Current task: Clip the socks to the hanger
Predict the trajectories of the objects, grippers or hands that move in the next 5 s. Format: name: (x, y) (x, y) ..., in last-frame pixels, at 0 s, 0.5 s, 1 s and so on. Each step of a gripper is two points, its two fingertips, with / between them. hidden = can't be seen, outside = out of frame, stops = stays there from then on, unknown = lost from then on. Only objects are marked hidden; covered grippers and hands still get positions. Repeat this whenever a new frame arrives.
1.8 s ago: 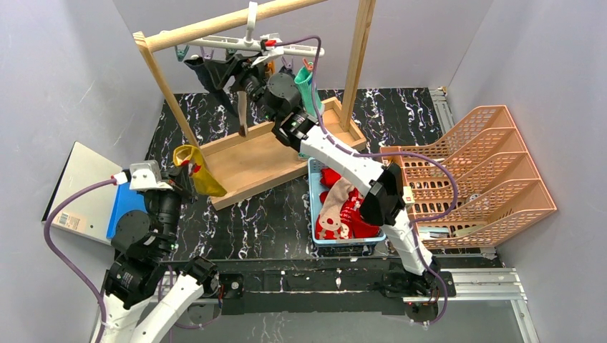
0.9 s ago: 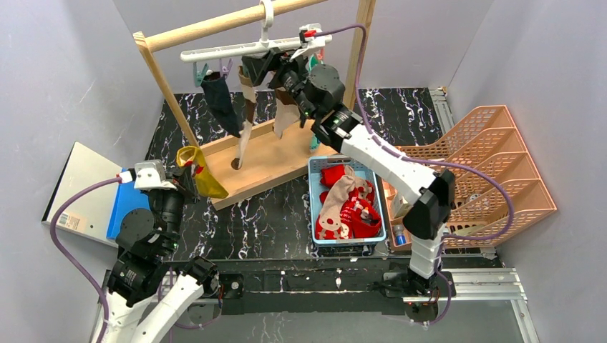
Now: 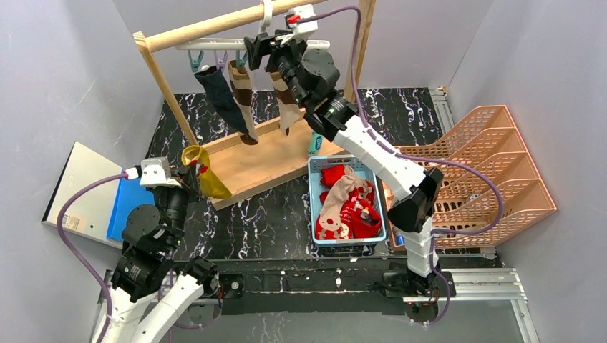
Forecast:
yellow sock: (204, 172) (208, 171) (213, 170) (217, 167) (222, 164) stops
white clip hanger: (254, 43) (281, 35) (307, 28) (316, 25) (313, 25) stops
wide navy sock: (221, 99) (245, 88) (270, 76) (279, 73) stops
brown and beige striped sock: (243, 102) (269, 94) (295, 85) (303, 82) (300, 83) stops
brown and beige striped sock: (285, 96) (308, 91) (330, 87) (338, 85) (334, 84) stops
teal sock: (317, 105) (333, 103) (350, 101) (357, 98) stops
robot's left gripper: (188, 161)/(190, 161) (189, 161)/(191, 161) (193, 160)/(195, 160) (198, 158)/(200, 158) (206, 152)/(208, 152) (207, 150)/(209, 150) (209, 150)/(211, 150) stops
robot's right gripper: (247, 37)/(276, 30) (271, 21)/(299, 19) (300, 15)/(327, 17) (324, 12)/(353, 15) (269, 55)/(295, 47) (241, 58)/(267, 55) (244, 33)/(270, 35) (244, 38)/(266, 41) (242, 27)/(264, 30) (240, 30)/(259, 32) (242, 25)/(259, 26)

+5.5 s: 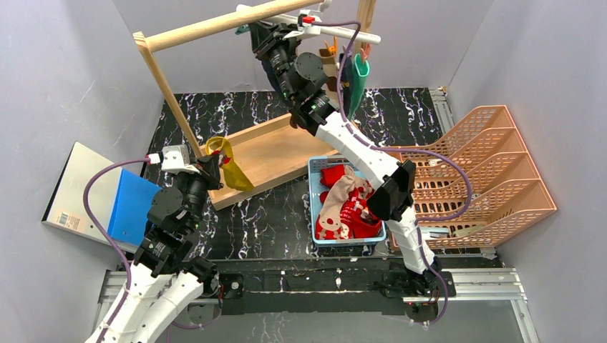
yellow sock: (226, 165) (226, 163) (226, 162) (239, 138) (251, 114) (262, 89) (266, 77) (260, 84) (249, 93) (232, 106) (211, 122)
white clip hanger: (309, 25) (311, 30) (313, 35) (322, 35) (331, 35) (331, 35) (327, 34) (317, 30) (311, 28) stops
wide navy sock: (276, 76) (277, 89) (280, 102) (290, 107) (299, 112) (301, 109) (297, 102) (285, 90) (277, 81) (273, 77) (274, 76)
brown and beige striped sock: (294, 84) (297, 94) (301, 105) (310, 106) (318, 107) (320, 104) (314, 98) (297, 89) (287, 82) (286, 80) (297, 88)
brown and beige striped sock: (329, 85) (333, 89) (337, 93) (347, 88) (357, 84) (357, 84) (351, 85) (338, 89) (329, 89) (323, 86) (327, 85)
narrow navy sock: (345, 86) (352, 88) (361, 89) (372, 80) (383, 71) (384, 70) (384, 70) hidden hidden hidden (343, 84)
teal sock: (357, 95) (363, 94) (370, 93) (385, 85) (398, 78) (399, 76) (392, 81) (376, 93) (366, 99) stops
robot's left gripper: (212, 152)/(214, 152) (211, 152)/(213, 152) (212, 150)/(214, 150) (220, 138)/(222, 138) (238, 95)/(240, 95) (254, 70)/(256, 70) (263, 63)/(265, 64) (261, 64)/(263, 65) (222, 79)/(224, 79) (214, 88)/(216, 88) (198, 106)/(200, 106)
robot's right gripper: (252, 21)/(254, 21) (257, 39)/(257, 39) (260, 50)/(260, 50) (275, 66)/(275, 66) (283, 70)/(283, 70) (283, 72)/(283, 72) (275, 86)/(287, 80) (282, 75)/(298, 69) (284, 61)/(296, 61) (255, 46)/(274, 45) (236, 56)/(258, 53)

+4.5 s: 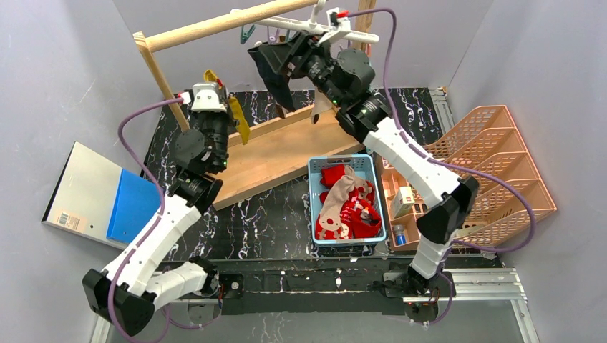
yellow sock: (230, 107) (209, 123) (204, 128) (207, 132) (209, 133) (210, 133) (211, 133) (223, 126) (234, 112) (232, 111) (226, 120)
brown and beige striped sock: (285, 80) (298, 88) (294, 85) stops
brown and beige striped sock: (322, 85) (327, 84) (327, 85) (326, 85) (327, 85) (328, 85) (332, 84) (330, 86) (327, 86) (336, 84) (331, 84)
robot's left gripper: (218, 86)/(220, 86) (198, 105)/(201, 105) (195, 111)/(198, 111) (197, 113)/(199, 113) (200, 115)/(202, 115) (201, 116)/(203, 116) (201, 116)/(204, 115) (204, 114)/(206, 114) (221, 98)/(223, 98) (226, 90)/(228, 90) (220, 96)/(222, 96)
robot's right gripper: (261, 46)/(279, 46) (237, 57)/(259, 54) (234, 41)/(256, 39) (233, 32)/(255, 30) (237, 27)/(254, 26) (240, 21)/(253, 20) (243, 25)/(251, 25) (243, 33)/(249, 33) (259, 26)/(259, 26) (275, 59)/(288, 56) (332, 13)/(347, 14)

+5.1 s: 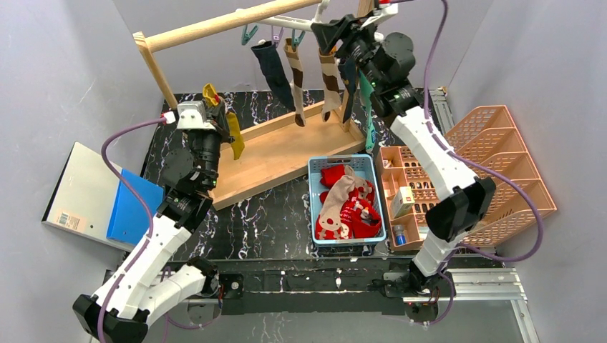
yellow sock: (226, 121) (228, 126) (228, 128) (227, 130) (225, 131) (228, 134) (231, 136) (233, 136) (234, 137) (235, 138) (237, 141)
wide navy sock: (273, 75) (264, 66) (272, 73) stops
robot's left gripper: (218, 101)/(220, 101) (220, 107)/(222, 107) (219, 109)/(221, 109) (216, 110)/(218, 110) (216, 112)/(218, 112) (218, 114)/(220, 114) (222, 115)/(224, 115) (222, 116)/(224, 116) (223, 117)/(225, 117) stops
robot's right gripper: (314, 24)/(331, 21) (312, 30)/(329, 27) (309, 46)/(326, 43) (305, 51)/(322, 48) (307, 47)/(324, 43) (276, 22)/(293, 12) (302, 7)/outside (359, 13)/(379, 7) (276, 75)/(291, 63) (269, 85)/(283, 70) (301, 54)/(318, 44)

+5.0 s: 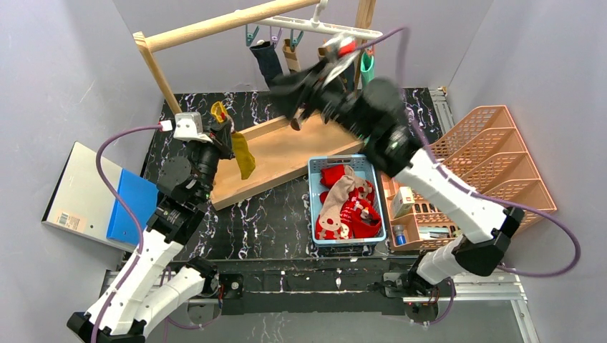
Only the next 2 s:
yellow sock: (237, 141) (236, 141) (234, 141) (274, 155) (327, 173)
robot's left gripper: (224, 119)/(226, 119) (222, 122)/(224, 122) (221, 120)/(223, 120) (228, 115)/(230, 116) (329, 148)/(330, 150)
robot's right gripper: (258, 94)/(272, 80) (355, 5)/outside outside (353, 50)/(371, 41) (375, 59)/(397, 47)

